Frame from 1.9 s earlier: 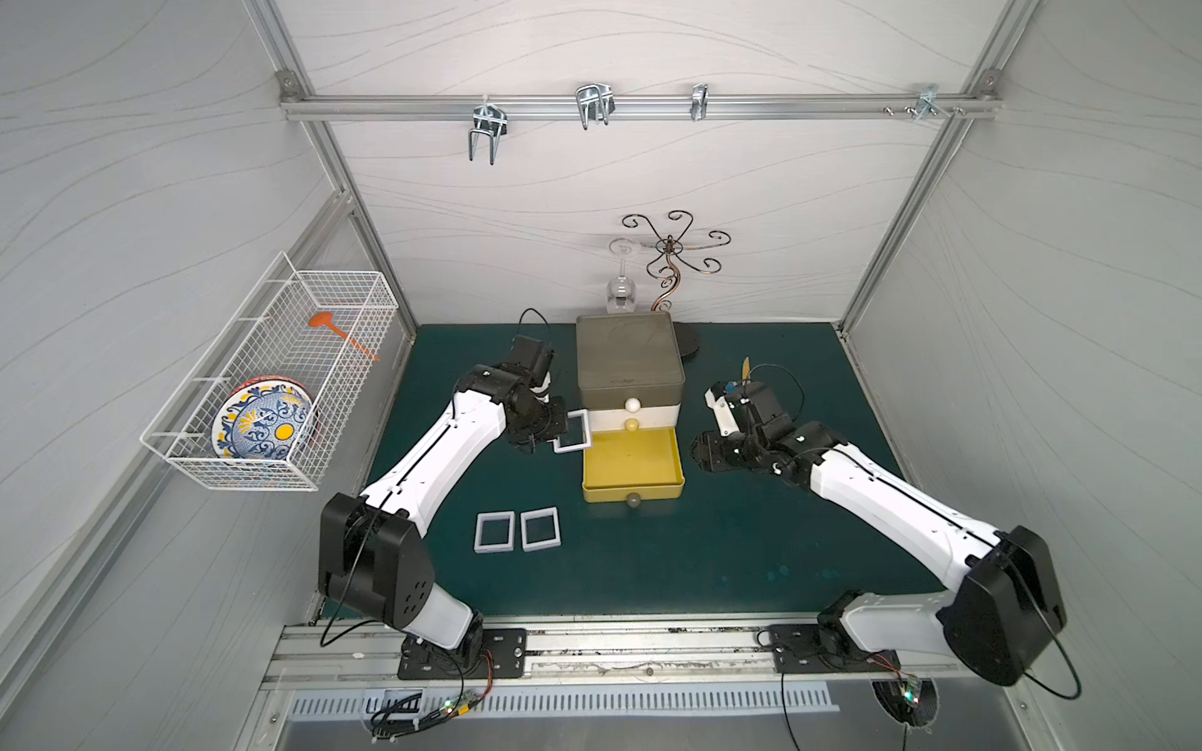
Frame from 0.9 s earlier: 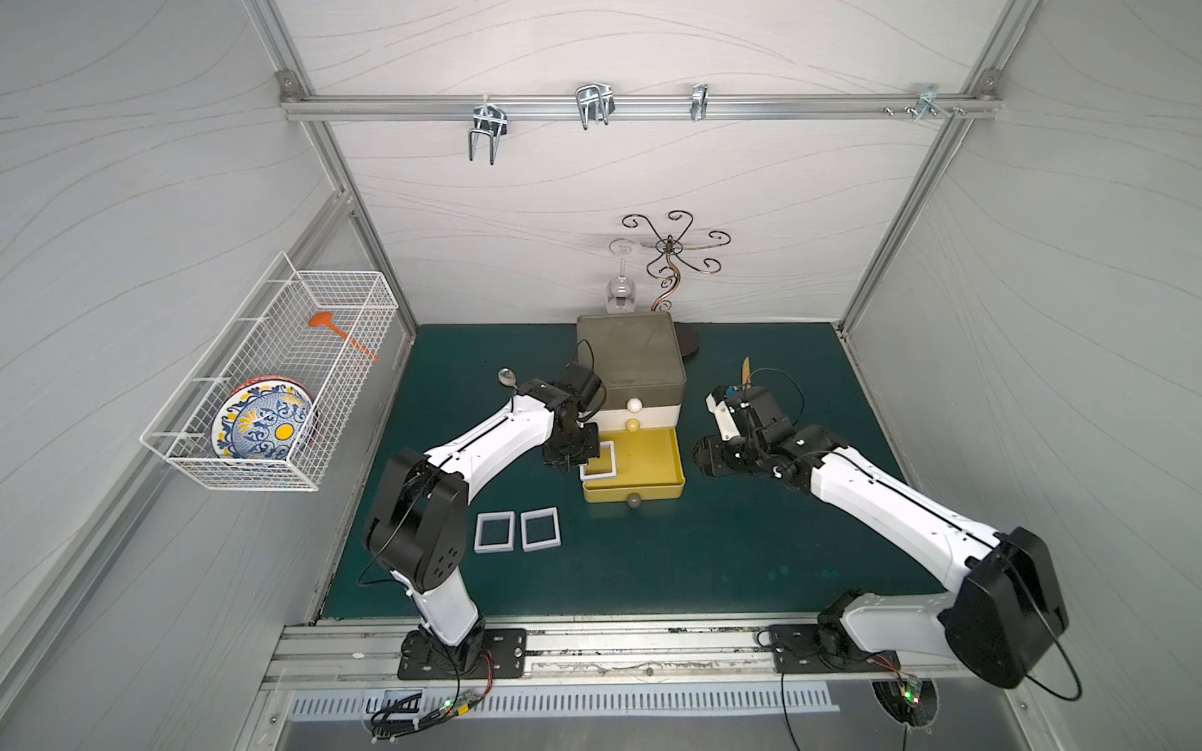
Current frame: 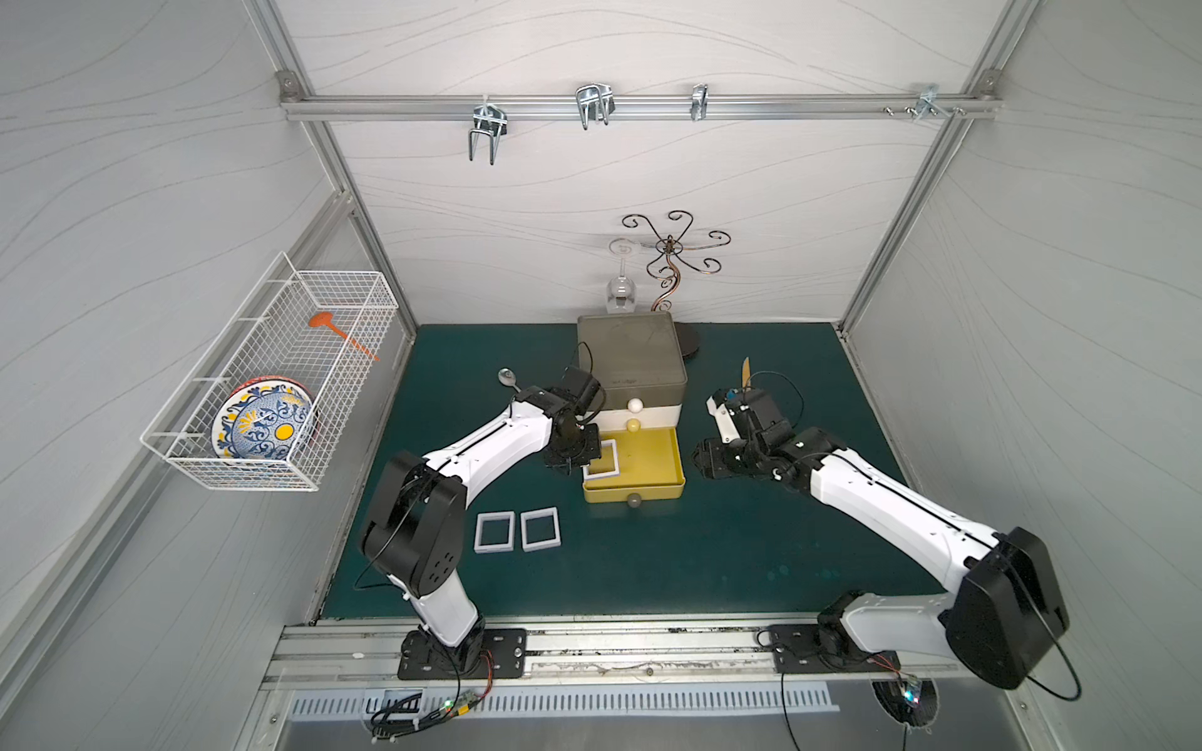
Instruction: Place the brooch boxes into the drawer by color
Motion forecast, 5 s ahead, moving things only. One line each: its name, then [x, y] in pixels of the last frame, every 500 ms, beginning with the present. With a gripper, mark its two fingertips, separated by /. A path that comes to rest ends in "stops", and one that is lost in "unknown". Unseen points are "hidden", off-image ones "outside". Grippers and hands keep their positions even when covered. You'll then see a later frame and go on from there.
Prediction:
left gripper: [592, 452]/[586, 462] [593, 456]/[588, 466] [595, 460]/[589, 471] [559, 478]/[546, 491] [517, 498]/[496, 514] [503, 505]/[479, 522] [505, 505]/[479, 522] stops
right gripper: [697, 454]/[706, 473] [697, 454]/[706, 473] [697, 454]/[706, 473] [692, 460]/[700, 478] [686, 465]/[693, 484] stops

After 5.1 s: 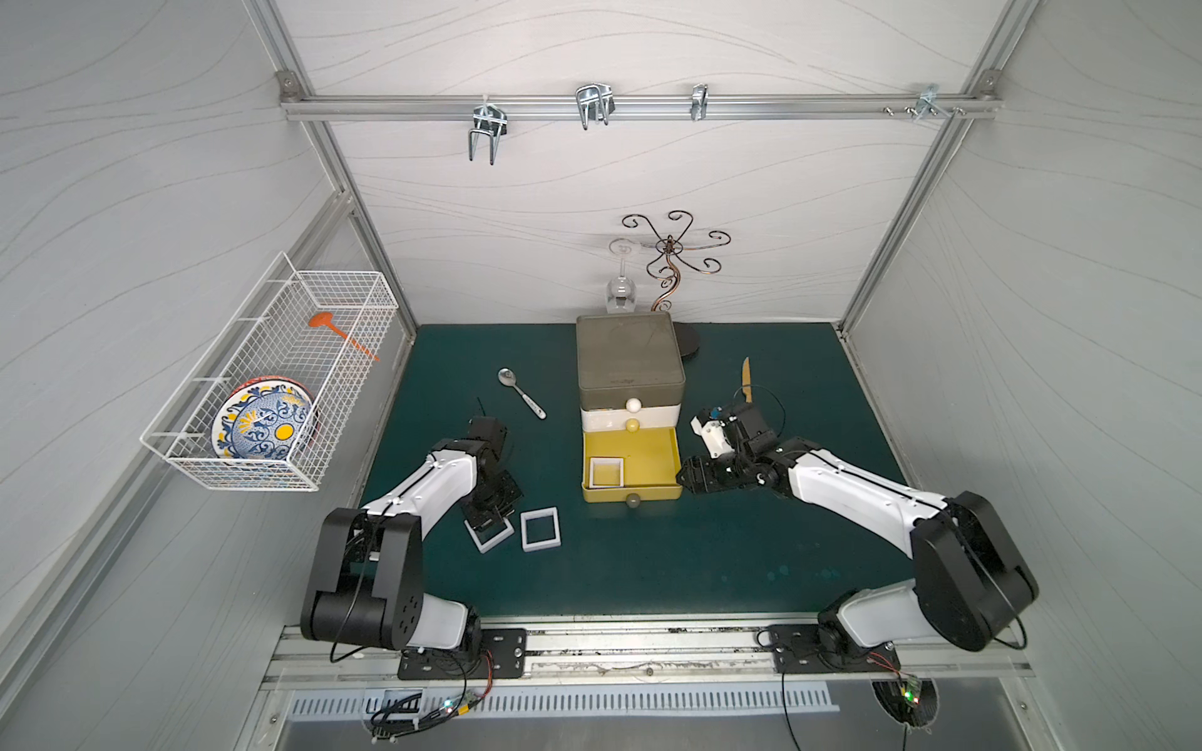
white square brooch box: [488, 528] [561, 486] [600, 469] [608, 469] stops
left gripper: [505, 514]/[483, 526] [576, 481]/[556, 489] [613, 470]/[593, 477] [619, 471]/[598, 479] [619, 472]/[598, 479] [617, 472]/[596, 479] [615, 473]/[594, 479] [616, 468]/[594, 474] [583, 474]/[558, 484] [544, 513]/[520, 531] [539, 525]/[521, 539]

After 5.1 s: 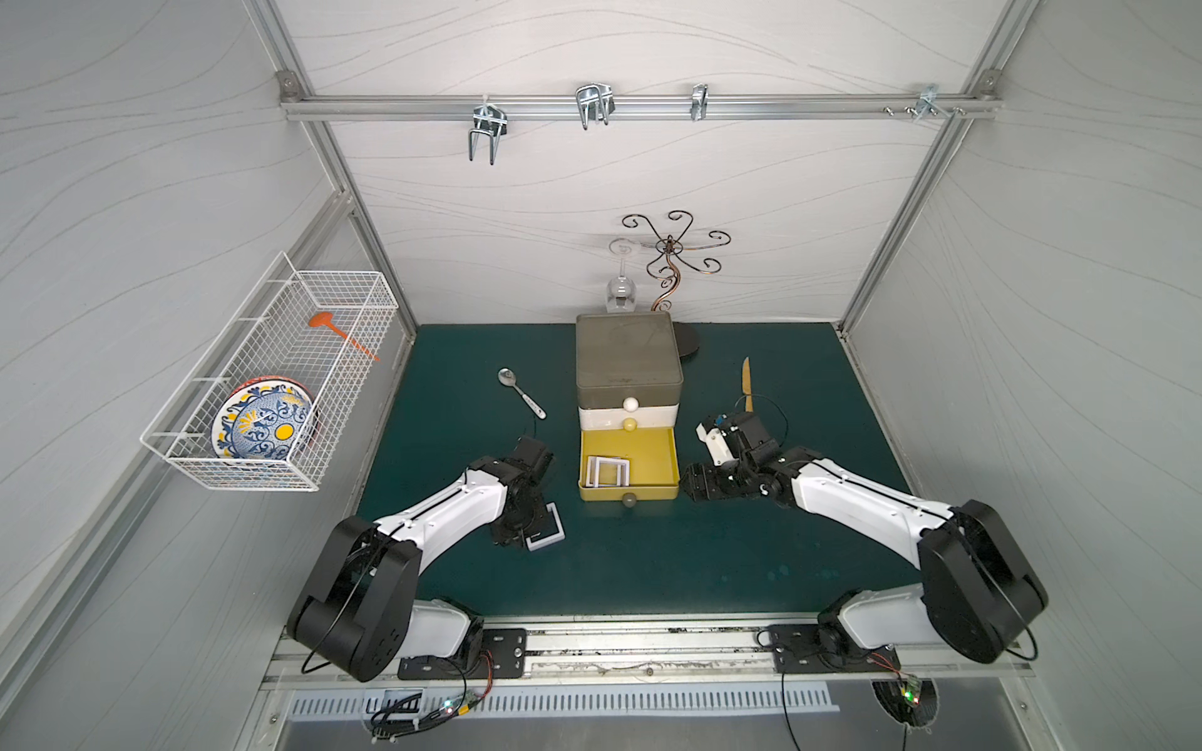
white square brooch box: [541, 528] [549, 511] [583, 469] [626, 465] [630, 464] [637, 461] [660, 454] [654, 461] [650, 467] [650, 466] [650, 456]
left gripper: [539, 526]/[522, 539] [545, 509]/[531, 524] [577, 466]/[569, 479] [617, 465]/[609, 478] [620, 464]/[613, 477] [618, 462]/[611, 477] [596, 456]/[590, 480] [567, 462]/[562, 487] [563, 463]/[558, 488] [546, 460]/[544, 488] [541, 467]/[543, 495]
right gripper: [684, 479]/[693, 498] [682, 478]/[692, 497] [668, 472]/[683, 492] [643, 466]/[662, 484] [637, 469]/[658, 483] [645, 463]/[657, 472] [667, 454]/[675, 463] [660, 459]/[670, 467] [660, 464]/[671, 477] [671, 502]/[680, 517] [664, 486]/[673, 500]

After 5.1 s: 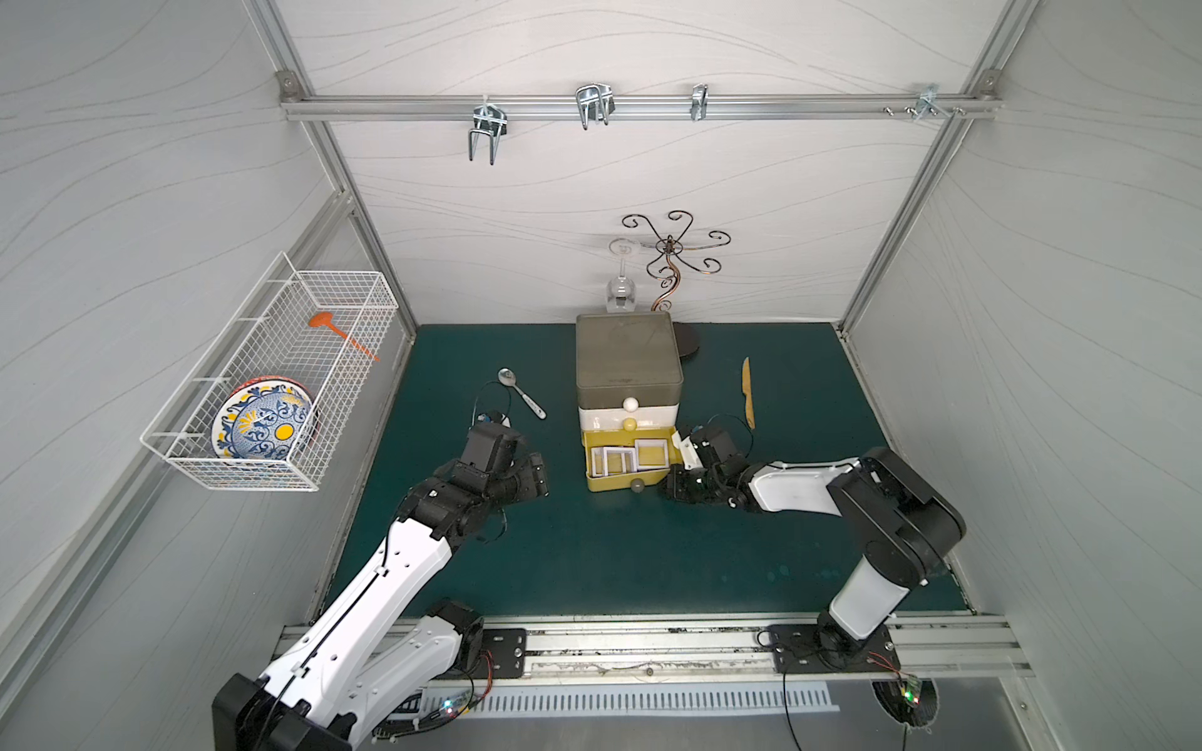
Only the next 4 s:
white square brooch box: [607, 462] [605, 449] [605, 436] hidden hidden hidden hidden hidden hidden
white square brooch box: [618, 460] [616, 447] [614, 434] hidden hidden hidden hidden hidden hidden
yellow drawer: [631, 452] [629, 441] [627, 430] [627, 419] stops
left gripper: [541, 467]/[543, 496] [543, 467]/[545, 496] [543, 467]/[545, 496] [543, 467]/[545, 496] [536, 464]/[538, 490] [507, 410]/[512, 431] [495, 430]/[495, 453] [504, 439]/[504, 458] [507, 436]/[507, 456]
right gripper: [663, 484]/[672, 498] [663, 469]/[672, 483] [659, 456]/[669, 469] [659, 444]/[669, 457] [664, 443]/[674, 458] [712, 419]/[721, 440] [754, 422]/[758, 443] [762, 442]/[766, 461] [754, 438]/[758, 457]

